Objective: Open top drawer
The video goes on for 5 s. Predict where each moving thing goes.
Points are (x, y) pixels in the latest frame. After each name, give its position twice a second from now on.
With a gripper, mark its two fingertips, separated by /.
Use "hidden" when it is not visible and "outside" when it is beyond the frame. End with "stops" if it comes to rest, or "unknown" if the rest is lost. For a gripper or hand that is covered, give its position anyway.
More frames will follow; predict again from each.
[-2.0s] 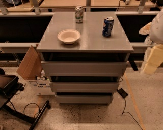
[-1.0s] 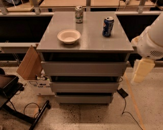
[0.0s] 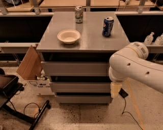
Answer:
grey top drawer: (84, 65) (84, 65) (84, 65) (84, 65) (84, 65) (84, 65) (84, 66) (84, 67) (84, 68) (84, 70) (84, 73)
robot gripper with yellow fingers: (114, 99)/(113, 64) (112, 96)/(111, 63) (108, 91)/(108, 61) (106, 86)/(105, 61) (104, 82)/(104, 63) (104, 77)/(104, 65) (104, 72)/(104, 68) (104, 72)/(104, 69) (105, 75)/(105, 70) (106, 78)/(106, 74) (106, 83)/(106, 78)

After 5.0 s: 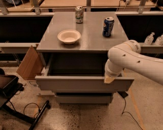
grey top drawer: (84, 73) (84, 74) (84, 74) (85, 74) (85, 74) (85, 74) (85, 74) (85, 74) (85, 74) (85, 80) (85, 83)
robot gripper with yellow fingers: (106, 83)/(106, 78) (106, 82)/(106, 78) (105, 82)/(105, 79) (104, 84)/(104, 80) (104, 84)/(104, 80) (107, 91)/(104, 72) (109, 97)/(105, 64) (107, 95)/(105, 69) (107, 95)/(107, 79) (111, 98)/(111, 87) (114, 107)/(113, 83)

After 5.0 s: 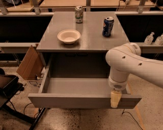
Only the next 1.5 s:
robot gripper with yellow fingers: (114, 107)/(113, 83) (115, 110)/(113, 77) (116, 105)/(115, 72) (122, 89)/(120, 58)

